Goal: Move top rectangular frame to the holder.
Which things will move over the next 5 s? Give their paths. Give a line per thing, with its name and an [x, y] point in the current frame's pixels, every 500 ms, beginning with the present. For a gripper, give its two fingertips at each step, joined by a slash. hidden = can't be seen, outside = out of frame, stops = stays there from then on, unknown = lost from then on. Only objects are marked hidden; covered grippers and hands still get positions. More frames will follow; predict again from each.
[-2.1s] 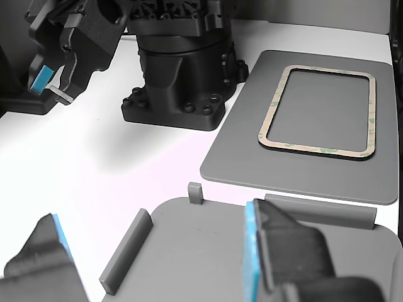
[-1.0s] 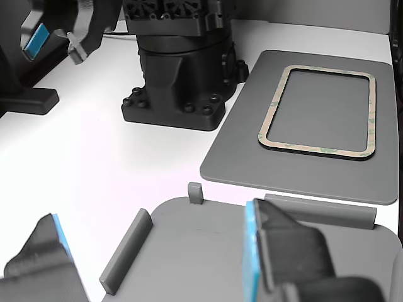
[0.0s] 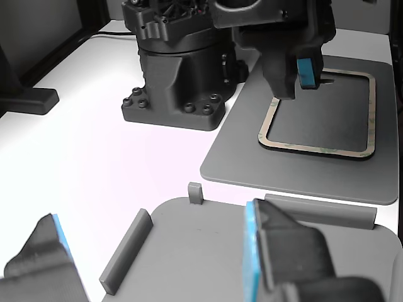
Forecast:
rectangular frame with adhesive backing: [323, 108] [323, 108] [323, 108] [323, 108] [324, 108] [327, 108] [345, 86] [363, 64] [327, 129] [291, 194] [265, 249]
left gripper: [285, 98]/[309, 87] [326, 125]/[335, 110] [333, 140]/[339, 125] [332, 152]/[337, 137] [331, 159]/[335, 146] [329, 158]/[332, 148] [312, 124]/[320, 117] [295, 91]/[307, 86] [206, 147]/[220, 146] [118, 204]/[133, 206] [107, 249]/[125, 252]

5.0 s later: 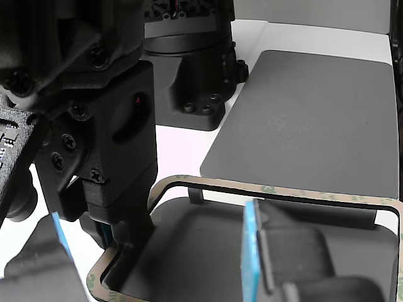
rectangular frame with adhesive backing: [265, 249] [266, 254] [266, 260] [265, 262] [265, 264] [264, 266] [263, 269] [262, 271] stops
left gripper: [107, 249]/[125, 252] [110, 256]/[127, 258] [112, 261]/[129, 264] [113, 263]/[130, 266] [114, 265]/[131, 268] [104, 258]/[128, 267] [85, 245]/[123, 263] [67, 232]/[118, 259] [53, 198]/[104, 226] [43, 152]/[85, 172] [33, 105]/[65, 118]

